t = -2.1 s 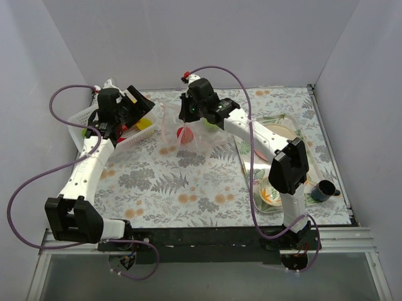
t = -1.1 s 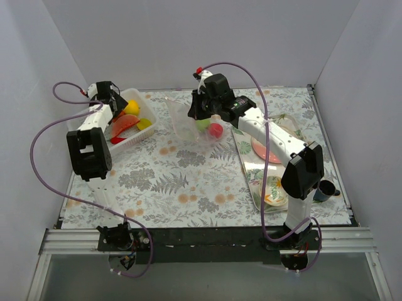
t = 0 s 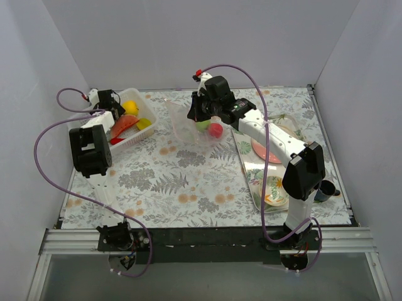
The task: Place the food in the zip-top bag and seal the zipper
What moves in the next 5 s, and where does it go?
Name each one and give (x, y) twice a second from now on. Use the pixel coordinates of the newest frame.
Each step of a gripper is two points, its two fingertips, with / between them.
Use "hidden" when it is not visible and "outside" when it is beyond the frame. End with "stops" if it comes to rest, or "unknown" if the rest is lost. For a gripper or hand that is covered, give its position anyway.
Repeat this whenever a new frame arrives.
orange fruit: (117, 113) (118, 109) (149, 114) (180, 124) (185, 128) (207, 128) (205, 129) stops
robot's left gripper: (108, 122)/(118, 113) (97, 104)/(108, 93) (143, 116)/(154, 108) (175, 126)/(186, 120) (174, 129)/(187, 121) (170, 125)/(188, 116) (131, 100)/(148, 85) (119, 112)/(134, 99) (119, 115)/(133, 103) (123, 113)/(134, 103) (119, 109)/(131, 99)
robot's right gripper: (189, 116)/(189, 116) (189, 116)/(189, 116) (188, 116)/(188, 116) (185, 116)/(185, 116) (183, 111)/(183, 111) (185, 106)/(185, 106) (186, 102)/(186, 102) (187, 112)/(187, 112) stops

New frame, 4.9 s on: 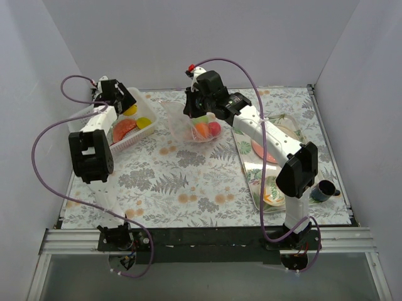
clear zip-top bag: (193, 123) (193, 122) (193, 122) (194, 123) (195, 122) (192, 121) (192, 129) (190, 134) (190, 135) (190, 135) (190, 130)
round yellow lemon: (129, 108) (133, 109) (173, 117) (178, 128) (196, 128) (197, 130) (199, 137) (199, 139) (199, 140) (199, 140) (198, 135)
green ridged fruit: hidden hidden (90, 135) (90, 135) (90, 135) hidden (92, 136) (92, 136) (93, 135) (95, 132) (96, 114)
robot's left gripper: (120, 111)/(132, 102) (123, 113)/(135, 103) (163, 119)/(174, 112) (169, 127)/(183, 118) (167, 121)/(183, 112) (125, 110)/(142, 94) (92, 134)/(105, 117) (83, 135)/(98, 121) (84, 139)/(97, 127) (89, 135)/(96, 129) (90, 115)/(97, 107)
robot's right gripper: (185, 111)/(185, 111) (184, 111)/(184, 111) (184, 112)/(184, 112) (184, 112)/(184, 112) (185, 107)/(185, 107) (183, 104)/(183, 104) (184, 121)/(184, 121) (181, 131)/(181, 131) (180, 130)/(180, 130) (181, 131)/(181, 131) (179, 121)/(179, 121)

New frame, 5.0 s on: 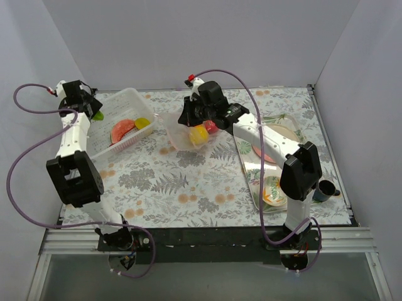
green ridged fruit: (96, 114) (147, 115) (170, 123) (180, 128) (186, 121) stops
yellow starfruit: (143, 123) (143, 123) hidden hidden (143, 123) (143, 123) (143, 123) (140, 117) (142, 108) (166, 117) (180, 129)
robot's left gripper: (90, 115)/(98, 107) (145, 111)/(154, 104) (165, 124)/(177, 115) (157, 119)/(172, 108) (126, 117)/(140, 103) (133, 128)/(145, 116) (138, 129)/(146, 120) (133, 118)/(139, 112) (132, 114)/(140, 108) (169, 118)/(176, 114) (168, 122)/(185, 113)
robot's right gripper: (179, 121)/(179, 121) (174, 114)/(174, 114) (175, 114)/(175, 114) (176, 112)/(176, 112) (179, 111)/(179, 111) (182, 114)/(182, 114) (183, 114)/(183, 114) (183, 113)/(183, 113) (180, 111)/(180, 111) (179, 110)/(179, 110) (181, 108)/(181, 108)

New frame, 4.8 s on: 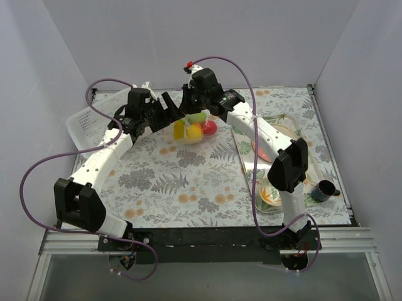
watermelon slice: hidden (124, 130) (124, 130) (124, 130) (123, 130) (121, 127) (120, 125) (119, 124) (120, 124) (122, 124) (122, 113)
robot's left gripper: (169, 123)/(184, 115) (162, 110)/(179, 102) (111, 114)/(127, 98) (110, 132)/(129, 122) (111, 136)/(130, 128) (110, 130)/(127, 120) (104, 130)/(122, 121) (105, 121)/(124, 117) (110, 120)/(129, 115) (118, 126)/(128, 121) (111, 111)/(122, 106)
robot's right gripper: (180, 109)/(180, 109) (183, 104)/(183, 104) (183, 105)/(183, 105) (184, 112)/(184, 112) (185, 114)/(185, 114) (185, 114)/(185, 114) (186, 116)/(186, 116) stops

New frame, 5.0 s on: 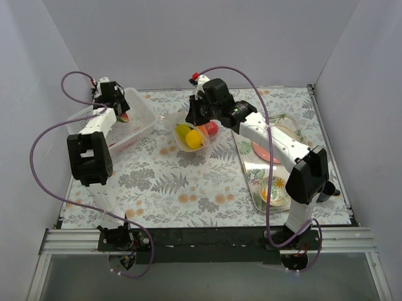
yellow starfruit: (183, 132) (182, 131) (182, 130) (183, 130) (184, 133) (185, 140) (185, 139) (183, 138) (183, 141) stops
watermelon slice: (121, 113) (134, 114) (154, 123) (167, 133) (175, 138) (176, 136) (184, 127) (188, 128) (189, 132) stops
robot's left gripper: (112, 113)/(123, 108) (121, 111)/(131, 104) (151, 128)/(159, 123) (164, 138)/(174, 132) (167, 143)/(179, 138) (164, 134)/(181, 129) (159, 127)/(178, 119) (121, 133)/(137, 118) (122, 146)/(129, 126) (118, 135)/(122, 112) (118, 141)/(122, 122)
robot's right gripper: (187, 119)/(187, 119) (182, 111)/(182, 111) (181, 112)/(181, 112) (181, 113)/(181, 113) (178, 115)/(178, 115) (176, 117)/(176, 117) (180, 109)/(180, 109) (182, 114)/(182, 114) (185, 117)/(185, 117) (188, 117)/(188, 117) (188, 119)/(188, 119)

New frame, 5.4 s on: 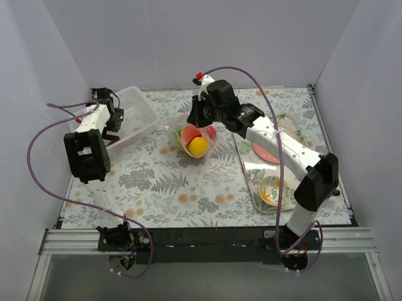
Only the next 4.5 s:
red apple: (209, 132) (209, 132) (209, 132) (209, 132) (209, 132) (209, 132) (209, 132) (208, 133) (207, 137) (204, 144)
orange fruit: (200, 137) (200, 137) (200, 137) (200, 137) (200, 136) (199, 135) (199, 136) (199, 137) (198, 140) (195, 147)
green ridged fruit: (182, 133) (182, 133) (182, 133) (182, 133) (181, 132) (180, 130) hidden hidden hidden (172, 138)
red chili pepper: (116, 141) (114, 142) (115, 140) (116, 137) (117, 109) (144, 111) (168, 122) (183, 130) (182, 134) (180, 134)
robot's left gripper: (117, 141)/(121, 122) (115, 143)/(119, 125) (115, 147)/(120, 130) (117, 141)/(118, 138) (104, 108)/(107, 103) (135, 102)/(140, 100) (174, 117)/(179, 117) (173, 120)/(179, 119) (162, 122)/(186, 117) (135, 102)/(146, 95)
robot's right gripper: (188, 119)/(188, 119) (188, 119)/(188, 119) (188, 119)/(188, 119) (188, 119)/(188, 119) (186, 116)/(186, 116) (185, 113)/(185, 113) (183, 111)/(183, 111) (182, 111)/(182, 111) (182, 109)/(182, 109) (183, 105)/(183, 105)

